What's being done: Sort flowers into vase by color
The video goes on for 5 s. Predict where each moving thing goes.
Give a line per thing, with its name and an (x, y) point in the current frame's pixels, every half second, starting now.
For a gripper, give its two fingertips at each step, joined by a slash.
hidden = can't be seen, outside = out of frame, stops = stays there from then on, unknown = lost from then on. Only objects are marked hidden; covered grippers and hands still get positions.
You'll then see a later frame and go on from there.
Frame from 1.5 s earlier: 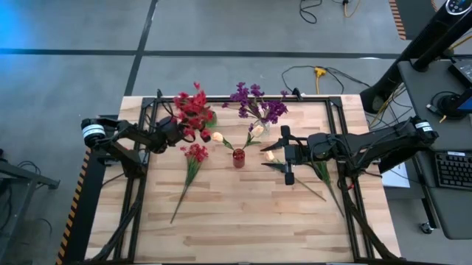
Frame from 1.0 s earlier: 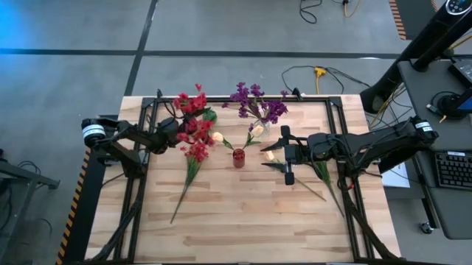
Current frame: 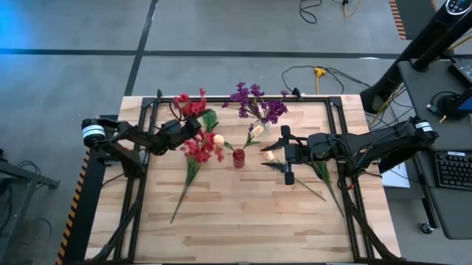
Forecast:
red flower bunch: (206, 142) (208, 145) (210, 148) (213, 152) (215, 156) (219, 160) (221, 163) stops
robot's left gripper: (211, 111)/(218, 122) (211, 112)/(218, 122) (211, 114)/(218, 125) (208, 116)/(215, 127) (209, 118)/(215, 130) (209, 120)/(216, 134) (211, 131)/(216, 145) (215, 143)/(222, 154) (215, 148)/(223, 158) (210, 154)/(217, 165) (202, 159)/(209, 171)

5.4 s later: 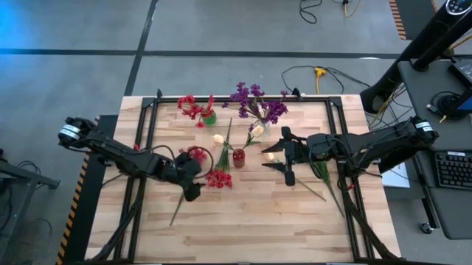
red flower bunch: (222, 164) (222, 164) (222, 164) (222, 164) (222, 164) (222, 164) (222, 164) (222, 162) (219, 162) (215, 163) (210, 162)
robot's left gripper: (201, 170)/(205, 184) (203, 171)/(204, 187) (212, 166)/(219, 180) (215, 163)/(223, 176) (215, 153)/(224, 164) (220, 154)/(229, 164) (219, 154)/(228, 164) (219, 155)/(228, 165) (218, 157)/(225, 164) (215, 158)/(218, 161) (212, 156)/(213, 158)
robot's right gripper: (262, 163)/(262, 152) (262, 180)/(264, 173) (270, 189)/(274, 183) (269, 185)/(274, 178) (269, 182)/(274, 175) stops

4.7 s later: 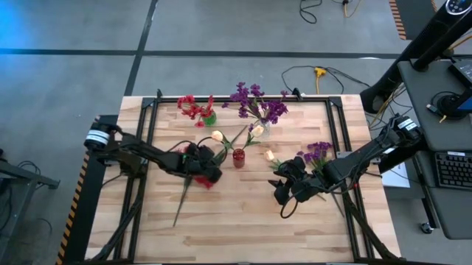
red flower bunch: (214, 163) (207, 161) (199, 159) (188, 160) (177, 169) (173, 188) (184, 199) (194, 204) (199, 203) (203, 201) (207, 198)
red flower bunch: (189, 169) (185, 169) (180, 169) (175, 169) stops
robot's left gripper: (214, 157)/(216, 159) (209, 156)/(210, 157) (201, 154)/(201, 155) (193, 156)/(193, 156) (183, 169)/(183, 169) (183, 186)/(183, 186) (198, 199)/(198, 199) (208, 203)/(208, 203) (210, 203)/(210, 203) (209, 194)/(208, 206) (192, 185)/(195, 201)
robot's right gripper: (269, 181)/(273, 174) (269, 181)/(273, 174) (269, 180)/(273, 172) (266, 182)/(269, 173) (263, 184)/(265, 174) (250, 190)/(252, 179) (233, 204)/(234, 193) (229, 211)/(230, 196) (229, 206)/(229, 201) (232, 202)/(232, 202) (233, 199)/(233, 199)

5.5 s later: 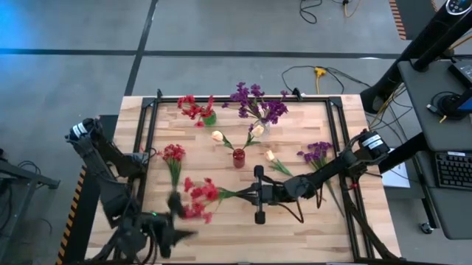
red flower bunch: (212, 198) (228, 213) (215, 209) (212, 211) (210, 212) (209, 202) (204, 188) (193, 151) (180, 100) (183, 59) (191, 48)
robot's left gripper: (201, 218)/(198, 232) (219, 204)/(217, 216) (225, 194)/(223, 209) (238, 194)/(235, 209) (241, 194)/(239, 206) (241, 199)/(241, 199) (237, 188)/(237, 188) (215, 155)/(215, 155) (207, 102)/(207, 102) (198, 61)/(198, 61) (202, 60)/(202, 61)
robot's right gripper: (234, 194)/(234, 194) (242, 199)/(242, 199) (234, 198)/(234, 198) (233, 199)/(233, 199) (232, 198)/(232, 198) (232, 198)/(232, 196) (233, 190)/(234, 177) (247, 183)/(248, 169) (254, 157)/(256, 144) stops

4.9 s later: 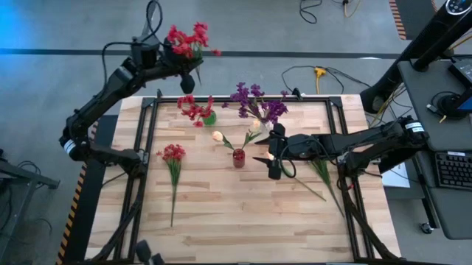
red flower bunch: (191, 46) (191, 57) (191, 64) (189, 66) (189, 66) (189, 66) (189, 66) (189, 68) stops
robot's left gripper: (201, 60)/(201, 60) (202, 71)/(202, 71) (201, 78)/(201, 78) (200, 78)/(200, 78) (201, 81)/(201, 81) (201, 83)/(201, 83) stops

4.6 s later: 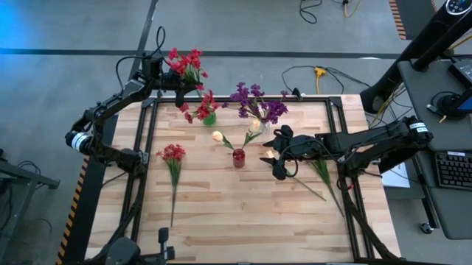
red flower bunch: (190, 70) (190, 71) (190, 71) (190, 71) (190, 71) (190, 71) (193, 78) (195, 80) (203, 77) stops
robot's left gripper: (202, 85)/(202, 86) (202, 85)/(202, 86) (202, 85)/(202, 86) (202, 86)/(202, 87) (202, 86)/(202, 87) (202, 86)/(202, 87) (202, 84)/(202, 88) (202, 83)/(202, 89) (200, 81)/(202, 90) (191, 83)/(194, 93) (183, 91)/(187, 100)

